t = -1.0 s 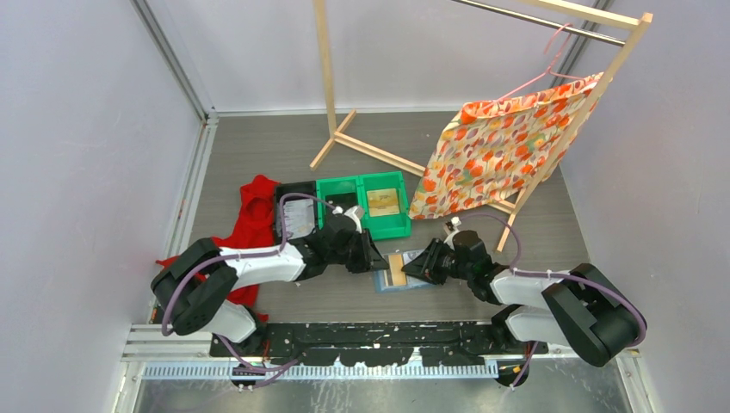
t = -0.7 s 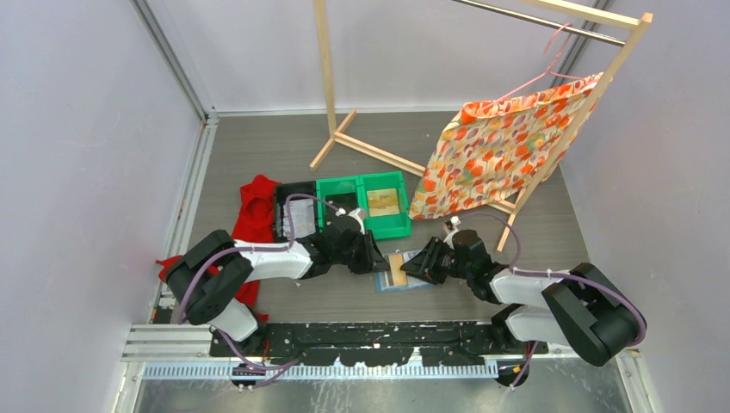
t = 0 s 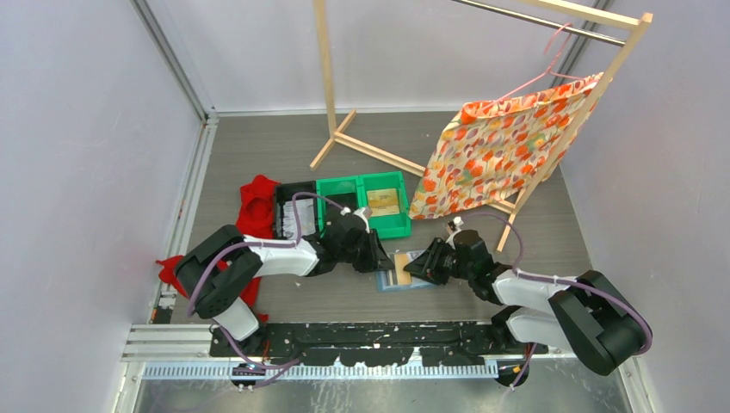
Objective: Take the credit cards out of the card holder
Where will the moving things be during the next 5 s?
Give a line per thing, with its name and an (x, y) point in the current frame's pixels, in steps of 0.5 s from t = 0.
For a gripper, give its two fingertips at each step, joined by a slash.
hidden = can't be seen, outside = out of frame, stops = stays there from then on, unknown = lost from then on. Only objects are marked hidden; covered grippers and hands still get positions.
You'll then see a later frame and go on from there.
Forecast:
gold credit card: (403, 268) (404, 268) (405, 268) (405, 268) (407, 267) (411, 267) (420, 270) (427, 268) (422, 251) (390, 228) hidden
robot's left gripper: (389, 267)/(394, 266) (391, 266)/(395, 265) (391, 266)/(395, 265) (391, 267)/(395, 266) (391, 267)/(395, 266) (389, 269)/(393, 267) (384, 271)/(388, 270) (370, 276)/(375, 275) (346, 268)/(352, 267) (321, 269)/(327, 268) (313, 275)/(319, 273)
robot's right gripper: (405, 268)/(409, 272) (406, 269)/(408, 271) (409, 268)/(411, 270) (411, 268)/(411, 269) (413, 266)/(413, 266) (418, 267)/(418, 267) (428, 273)/(428, 273) (436, 272)/(436, 272) (430, 252)/(430, 252) (393, 221)/(393, 220) (386, 209)/(386, 209)

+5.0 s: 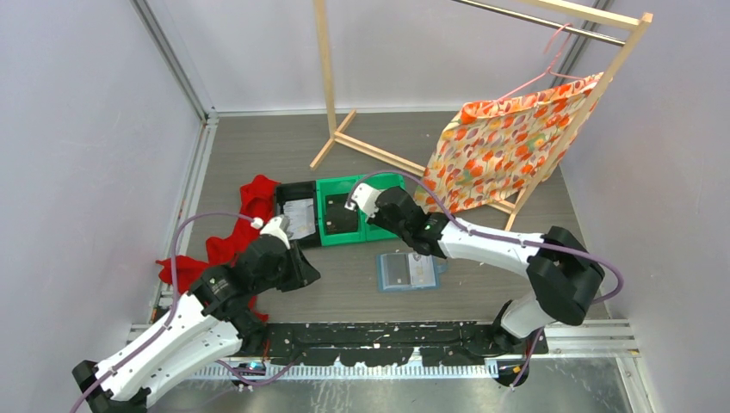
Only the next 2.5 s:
robot's left gripper: (312, 275)/(319, 274) (310, 278)/(316, 276) (303, 279)/(310, 277) (300, 273)/(308, 271) (301, 238)/(311, 237) (294, 233)/(305, 232)
robot's right gripper: (386, 207)/(386, 207) (383, 195)/(383, 195) (382, 200)/(383, 196) (381, 197)/(397, 168) (398, 191)/(435, 175) (501, 218)/(541, 227)

